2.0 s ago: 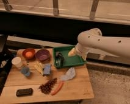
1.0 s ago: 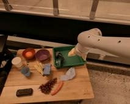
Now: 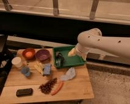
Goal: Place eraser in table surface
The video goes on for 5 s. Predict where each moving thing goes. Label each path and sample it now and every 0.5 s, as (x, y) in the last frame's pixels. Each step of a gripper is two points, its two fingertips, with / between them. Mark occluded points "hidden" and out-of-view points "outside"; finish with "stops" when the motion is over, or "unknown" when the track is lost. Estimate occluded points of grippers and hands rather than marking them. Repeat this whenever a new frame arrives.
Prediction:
robot's right gripper: (70, 56)/(85, 59) (65, 57)/(81, 58) (47, 61)/(63, 58) (35, 67)/(51, 61) (33, 69)/(49, 62) (25, 74)/(40, 67) (15, 79)/(30, 71) (12, 83)/(27, 73) (9, 87)/(24, 76) (7, 94)/(21, 82) (7, 98)/(21, 84)

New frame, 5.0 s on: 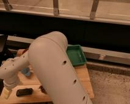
black eraser: (24, 92) (24, 92) (24, 92) (24, 93) (24, 93) (23, 95) (21, 98) (24, 93) (28, 86) (32, 84) (31, 84)
robot's right gripper: (7, 98)/(21, 84) (10, 98)/(23, 84) (11, 100)/(24, 87) (12, 103)/(25, 89) (14, 103)/(25, 91) (19, 98)/(22, 94) (20, 97)/(21, 96) (23, 91)/(24, 90) (28, 84)/(29, 83) (31, 81)/(32, 81) (30, 82)/(34, 79)

